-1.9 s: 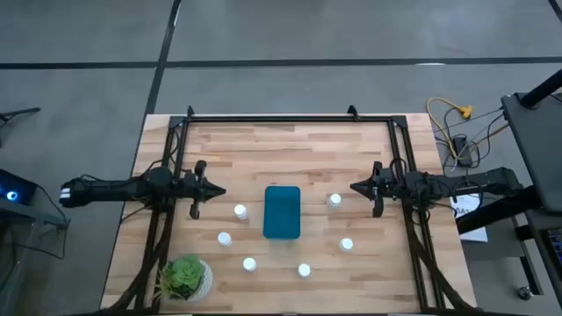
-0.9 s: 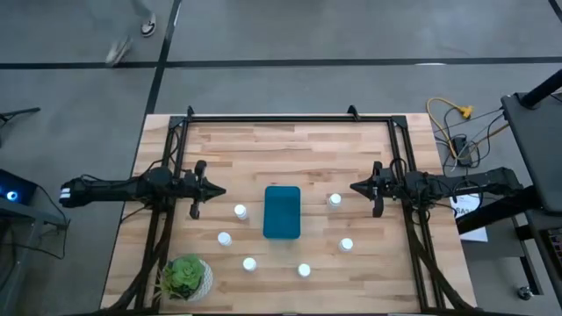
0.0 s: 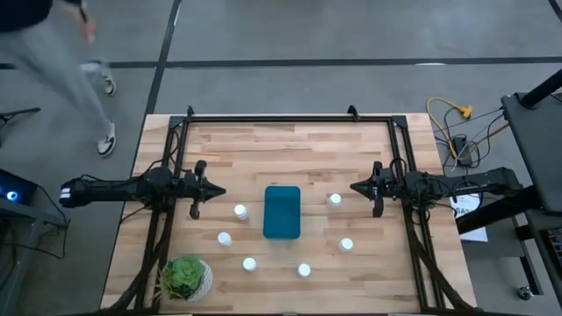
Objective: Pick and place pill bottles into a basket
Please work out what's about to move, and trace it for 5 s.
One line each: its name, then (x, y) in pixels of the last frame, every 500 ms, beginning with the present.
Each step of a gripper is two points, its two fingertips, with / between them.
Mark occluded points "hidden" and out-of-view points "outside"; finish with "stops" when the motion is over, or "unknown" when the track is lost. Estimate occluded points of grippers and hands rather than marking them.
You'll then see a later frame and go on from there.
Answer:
robot's left gripper: (226, 192)/(226, 192) (226, 192)/(226, 192) (226, 193)/(226, 193) (226, 192)/(226, 192) (226, 192)/(226, 192) (216, 173)/(216, 173) (182, 144)/(182, 144) (183, 114)/(183, 114) (195, 126)/(195, 126) (239, 133)/(239, 133) (254, 157)/(254, 157)
robot's right gripper: (349, 186)/(349, 186) (349, 186)/(349, 186) (349, 186)/(349, 186) (350, 184)/(350, 184) (354, 177)/(354, 177) (357, 171)/(357, 171) (386, 141)/(386, 141) (463, 119)/(463, 119) (411, 115)/(411, 115) (381, 139)/(381, 139) (352, 167)/(352, 167)

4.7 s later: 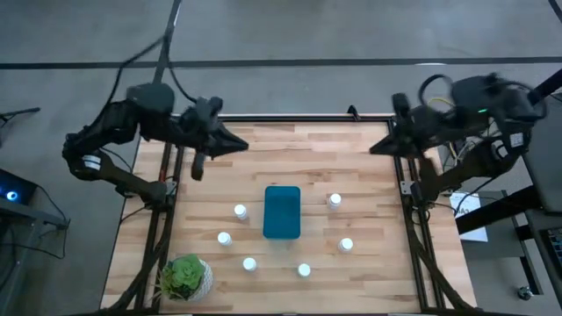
robot's left gripper: (248, 147)/(248, 147) (255, 160)/(255, 160) (258, 170)/(258, 170) (258, 179)/(258, 179) stops
robot's right gripper: (367, 153)/(367, 153) (343, 174)/(343, 174) (330, 177)/(327, 166) (339, 190)/(333, 173) (338, 204)/(332, 189) (337, 212)/(331, 198) (338, 205)/(333, 192) (336, 206)/(332, 194) (335, 207)/(331, 195) (335, 207)/(331, 196) (333, 202)/(331, 195)

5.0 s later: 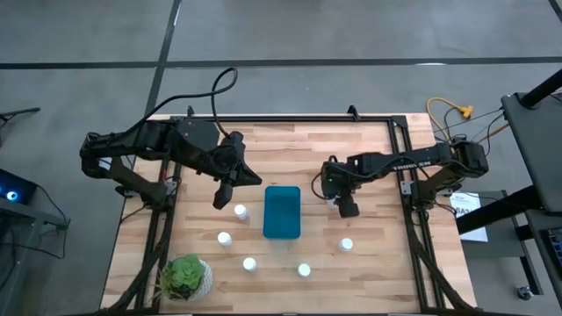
white pill bottle: (333, 200) (324, 190) (307, 177) (281, 190) (282, 196) (285, 198) (288, 198) stops
robot's left gripper: (261, 181)/(261, 181) (261, 181)/(261, 181) (260, 176)/(260, 176) (251, 166)/(251, 166) (245, 166)/(245, 166) (248, 166)/(248, 166) (255, 169)/(255, 169) stops
robot's right gripper: (333, 202)/(331, 195) (325, 192)/(323, 185) (309, 180)/(307, 172) (283, 190)/(281, 182) (283, 198)/(281, 190) (285, 202)/(283, 194) (287, 199)/(286, 192) (290, 198)/(288, 191) (290, 199)/(288, 189) (290, 198)/(288, 187) (293, 189)/(292, 177)

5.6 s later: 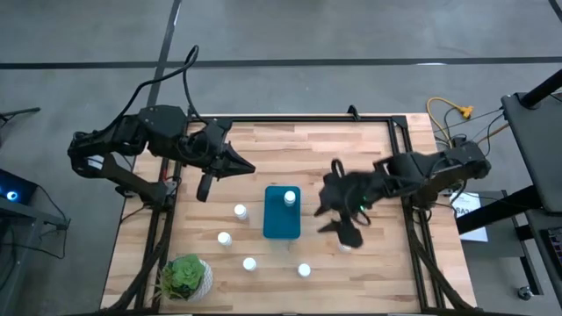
white pill bottle: (346, 245) (346, 245) hidden hidden hidden hidden hidden hidden hidden hidden (328, 234)
robot's left gripper: (255, 169)/(255, 169) (258, 171)/(258, 171) (262, 173)/(262, 173) stops
robot's right gripper: (318, 232)/(315, 217) (351, 242)/(346, 228) (350, 248)/(345, 235) (351, 247)/(346, 234) (349, 248)/(344, 235) (349, 249)/(343, 232) (349, 250)/(343, 234) (348, 253)/(343, 238) (349, 253)/(345, 242) (345, 254)/(342, 245) (330, 242)/(328, 233)

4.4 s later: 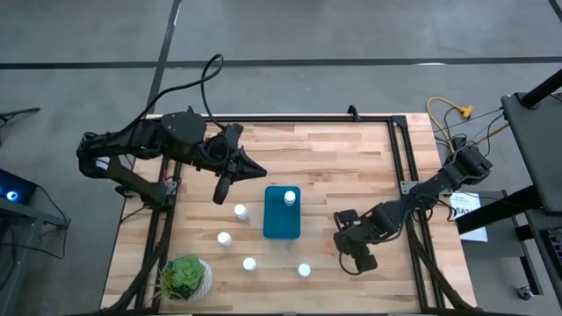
white pill bottle: hidden (332, 239) (313, 217) (302, 215) (291, 213) stops
robot's left gripper: (266, 173)/(266, 173) (266, 173)/(266, 173) (265, 171)/(265, 171) (247, 155)/(247, 155) (233, 149)/(233, 149) (242, 151)/(242, 151) stops
robot's right gripper: (347, 253)/(344, 245) (335, 247)/(332, 238) (316, 219)/(314, 210) (291, 213)/(290, 204) (289, 214)/(287, 206) (290, 218)/(288, 210) (290, 217)/(287, 209) (293, 217)/(291, 210) (293, 219)/(289, 207) (288, 215)/(285, 202) (283, 208)/(283, 195)

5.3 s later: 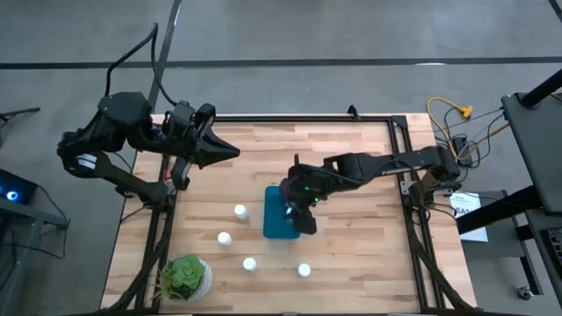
robot's left gripper: (240, 152)/(240, 152) (244, 154)/(244, 154) (227, 174)/(227, 174) (224, 176)/(224, 176) (226, 177)/(226, 177) (227, 177)/(227, 177) (231, 179)/(231, 179) stops
robot's right gripper: (283, 218)/(282, 204) (282, 228)/(283, 214) (277, 240)/(281, 228) (293, 269)/(294, 254) (309, 272)/(308, 256) (303, 283)/(300, 267) (302, 280)/(299, 265) stops

